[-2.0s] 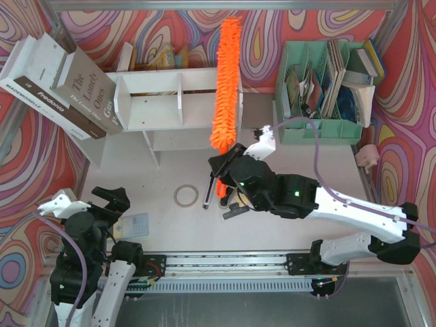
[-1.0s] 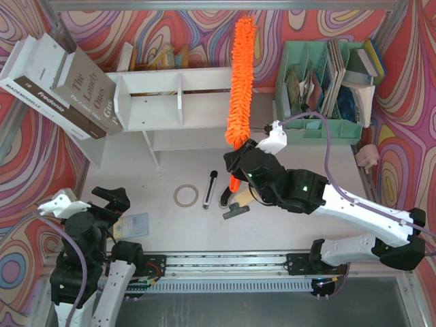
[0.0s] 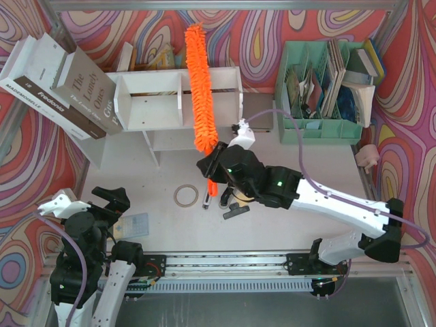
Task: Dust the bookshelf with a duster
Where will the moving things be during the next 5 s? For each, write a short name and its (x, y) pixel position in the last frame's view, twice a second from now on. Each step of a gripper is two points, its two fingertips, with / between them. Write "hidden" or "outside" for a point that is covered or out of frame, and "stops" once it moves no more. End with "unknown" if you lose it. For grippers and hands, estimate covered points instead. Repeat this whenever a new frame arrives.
orange duster: (202, 99) (188, 100) (162, 133) (149, 156) (143, 162) (146, 165) (146, 164) (144, 159) (150, 164) (173, 159) (172, 159)
robot's right gripper: (199, 163)/(205, 164) (190, 167)/(196, 167) (164, 200)/(171, 199) (157, 221)/(163, 220) (152, 230)/(158, 228) (153, 230)/(160, 230) (153, 228)/(160, 227) (151, 226)/(157, 225) (149, 230)/(156, 230) (170, 222)/(176, 223) (166, 222)/(173, 223)

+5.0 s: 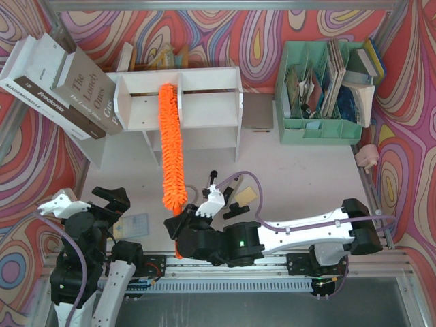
orange duster: (172, 159) (171, 152) (159, 157) (158, 153) (153, 155) (148, 155) (160, 153) (159, 155) (156, 157) (152, 156) (163, 151)
robot's left gripper: (103, 205)/(123, 188) (103, 205)/(123, 188) (104, 204)/(123, 188) (113, 201)/(133, 186) (120, 202)/(138, 187) (118, 200)/(137, 186) (122, 199)/(142, 187) stops
robot's right gripper: (167, 222)/(173, 222) (165, 219)/(171, 220) (151, 226)/(157, 225) (164, 218)/(170, 218) (151, 222)/(158, 222) (150, 223)/(156, 222) (165, 216)/(172, 216) (155, 219)/(162, 218) (166, 217)/(173, 217) (158, 219)/(165, 218) (164, 218)/(170, 218)

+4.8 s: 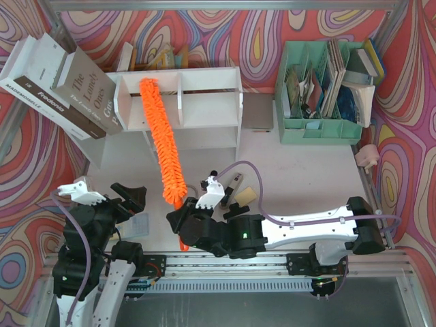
orange duster: (166, 153) (159, 147) (175, 141) (198, 148) (214, 156) (208, 158) (208, 157) (204, 156) (207, 155) (212, 155) (208, 157)
robot's right gripper: (169, 215)/(176, 215) (154, 225)/(160, 223) (178, 208)/(185, 208) (198, 221)/(205, 221) (206, 222)/(213, 222) (205, 221)/(211, 222) (199, 224)/(206, 224) (202, 222)/(208, 222) (201, 222)/(208, 222) (201, 220)/(208, 221) (205, 221)/(211, 222)

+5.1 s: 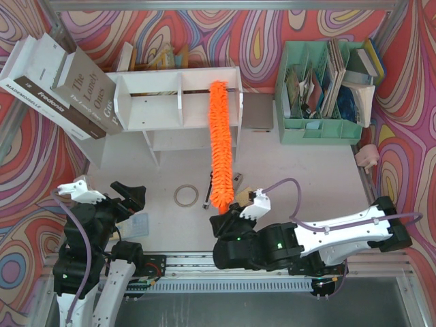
orange duster: (221, 156) (229, 154) (221, 155) (213, 157) (230, 149) (208, 126) (241, 112) (262, 121) (265, 132) (257, 132) (252, 137)
robot's right gripper: (213, 218)/(219, 220) (222, 212)/(228, 214) (197, 220)/(204, 220) (208, 222)/(214, 222) (221, 214)/(226, 215) (213, 206)/(220, 205) (248, 192)/(254, 190) (263, 197)/(269, 196) (263, 203)/(269, 203) (255, 200)/(262, 200) (249, 199)/(255, 199)

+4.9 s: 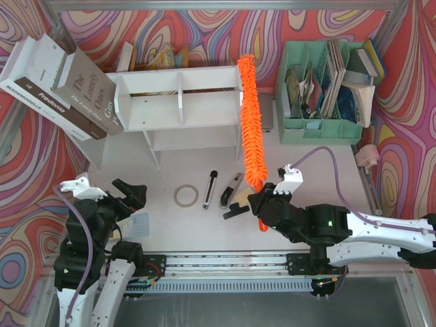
orange duster: (252, 132) (250, 148) (249, 157) (249, 156) (252, 135) (249, 165) (248, 160) (248, 148) (247, 158) (248, 153) (251, 150)
robot's right gripper: (250, 197)/(256, 197) (251, 216)/(258, 216) (251, 199)/(257, 200) (255, 219)/(261, 219) (250, 196)/(256, 197) (253, 222)/(259, 222) (249, 202)/(255, 203) (247, 211)/(253, 212) (248, 221)/(254, 221) (247, 205)/(252, 205) (249, 229)/(255, 229)

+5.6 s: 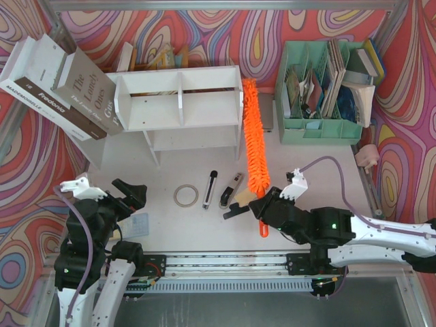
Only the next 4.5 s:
orange duster: (255, 146) (262, 116) (217, 120) (175, 178) (189, 195) (205, 200) (222, 191) (224, 189) stops
robot's right gripper: (251, 204)/(257, 205) (257, 186)/(263, 186) (235, 195)/(241, 193) (220, 239)/(225, 234) (223, 258)/(228, 254) (233, 262)/(238, 258) (243, 250)/(249, 248) (238, 253)/(244, 250) (238, 252)/(244, 249) (246, 245)/(252, 244)

